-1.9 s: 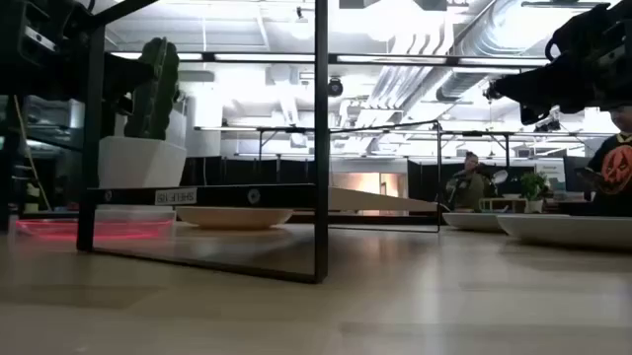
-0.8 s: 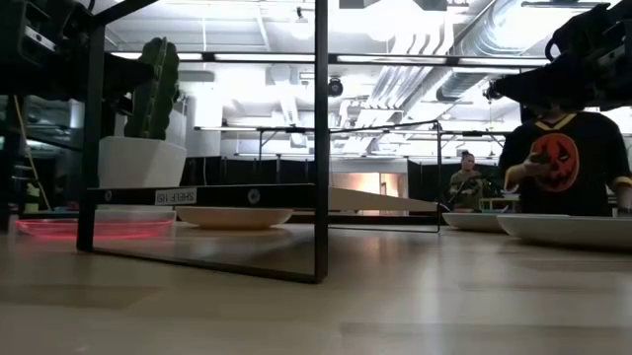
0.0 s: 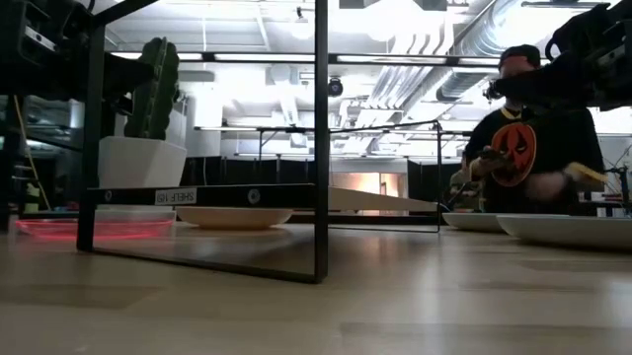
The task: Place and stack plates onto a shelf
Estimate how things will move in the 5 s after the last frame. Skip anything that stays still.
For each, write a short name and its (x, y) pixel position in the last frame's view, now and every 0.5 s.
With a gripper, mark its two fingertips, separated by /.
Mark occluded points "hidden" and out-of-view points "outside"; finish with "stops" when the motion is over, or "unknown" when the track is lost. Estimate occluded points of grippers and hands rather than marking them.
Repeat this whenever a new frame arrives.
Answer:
robot's right gripper: (494, 88)/(494, 88) (494, 88)/(494, 88) (494, 88)/(494, 88) (494, 88)/(494, 88) outside (451, 91)/(452, 93) (608, 81)/(605, 106) outside (608, 190)/(608, 192) (615, 225)/(613, 219) (603, 227)/(603, 222)

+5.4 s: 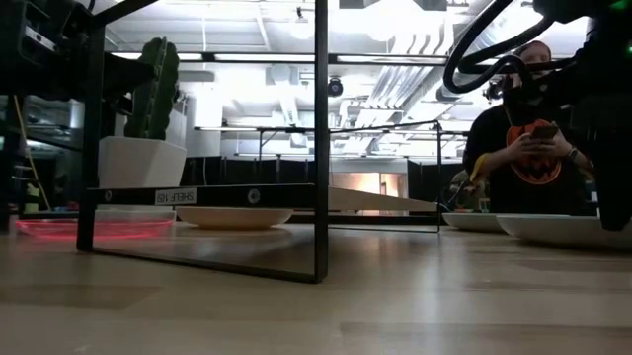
white plate: (585, 230) (585, 229) (585, 229) (581, 205) (441, 90) (411, 128) (380, 167) (366, 184) stops
robot's right gripper: (608, 229)/(609, 224) (621, 233)/(620, 227) outside (615, 194)/(615, 194) (456, 68)/(456, 68) (381, 159)/(381, 159) (383, 185)/(383, 185) (394, 190)/(392, 188) (393, 182)/(381, 167) (491, 97)/(480, 93) (458, 47)/(454, 58)

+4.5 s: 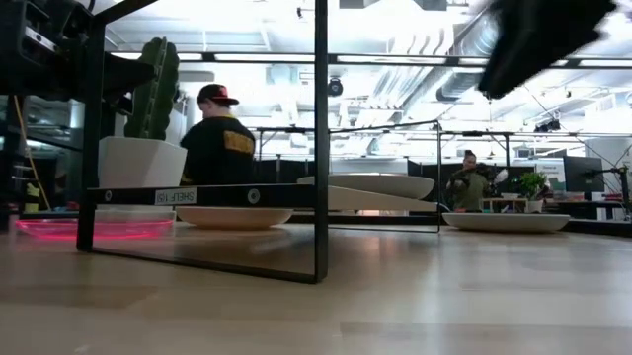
translucent pink plate: (95, 228) (95, 228) (95, 228) (95, 228) (95, 228) (95, 228) (95, 228) (95, 223) (133, 179) (233, 112) (302, 97)
black metal-framed shelf: (269, 182) (269, 182) (269, 182) (269, 182) (269, 182) (269, 182) (269, 182) (269, 182) (269, 182) (278, 182) (295, 182)
robot's left gripper: (155, 57)/(154, 57) (155, 57)/(154, 57) (155, 55)/(155, 55) (158, 53)/(158, 53) (170, 51)/(160, 34) (64, 114)/(36, 97) (49, 201)/(20, 207) (54, 212)/(35, 219) (90, 140)/(90, 140) (218, 68)/(218, 68) (236, 62)/(236, 62)
robot's right gripper: (491, 97)/(480, 93) (458, 47)/(454, 58) (429, 85)/(430, 91) (466, 49)/(458, 65) (473, 46)/(462, 63) (472, 54)/(462, 71) (472, 56)/(462, 72) (472, 56)/(462, 72) (472, 58)/(462, 74) (472, 57)/(462, 74) (472, 64)/(462, 80)

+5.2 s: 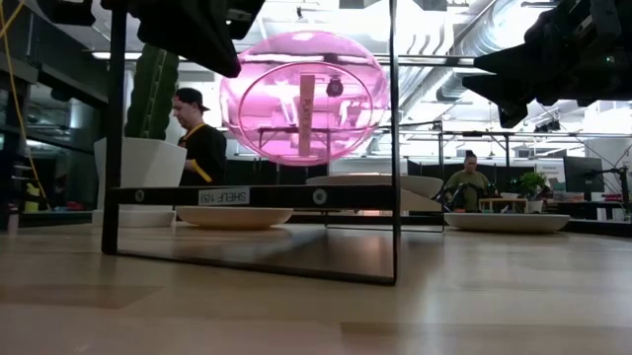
translucent pink plate: (304, 98) (293, 104) (294, 126) (289, 157) (285, 177) stops
robot's left gripper: (227, 60)/(227, 60) (221, 62)/(221, 62) (218, 60)/(213, 60) (229, 63)/(214, 60) outside outside (187, 13)/(187, 13) (188, 20)/(188, 20) stops
robot's right gripper: (471, 65)/(462, 81) (471, 65)/(462, 81) (471, 65)/(462, 81) (471, 65)/(462, 81) (471, 64)/(462, 80) (471, 66)/(462, 82) (471, 64)/(461, 80) (468, 64)/(460, 81) (494, 137)/(500, 137) (499, 200)/(506, 198) (499, 219)/(505, 218)

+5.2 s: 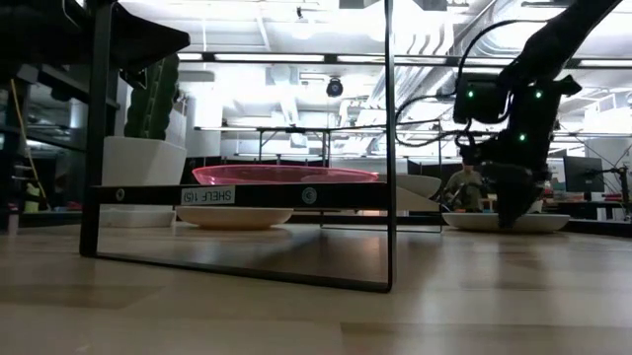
white plate: (506, 222) (495, 163) (485, 105) (446, 83) (407, 61) (376, 52) (374, 95) (372, 139) (371, 162) (371, 172) (371, 176)
robot's right gripper: (504, 230)/(509, 228) (505, 199)/(505, 199) (466, 72)/(466, 72) (411, 12)/(411, 12) outside outside (395, 77)/(395, 77) (375, 120)/(375, 120) (372, 156)/(372, 156) (380, 141)/(376, 136) (478, 126)/(469, 126)

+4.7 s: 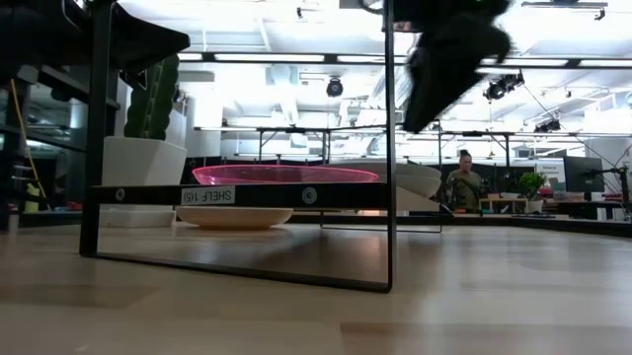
robot's left gripper: (188, 22)/(188, 22) (186, 20)/(186, 20) (186, 20)/(186, 20) (186, 20)/(186, 20) (190, 28)/(190, 28) (223, 41)/(224, 39) (230, 108)/(232, 108) (227, 119)/(229, 121) (226, 120)/(228, 122) (218, 137)/(217, 138) (213, 180)/(209, 185)
robot's right gripper: (415, 133)/(407, 130) (467, 92)/(463, 103) (443, 69)/(443, 83) (441, 72)/(433, 90) (461, 51)/(447, 69) (476, 51)/(471, 58) (474, 60)/(474, 61) (472, 64)/(472, 64) (472, 64)/(472, 64) (474, 78)/(474, 78) (475, 80)/(475, 80)

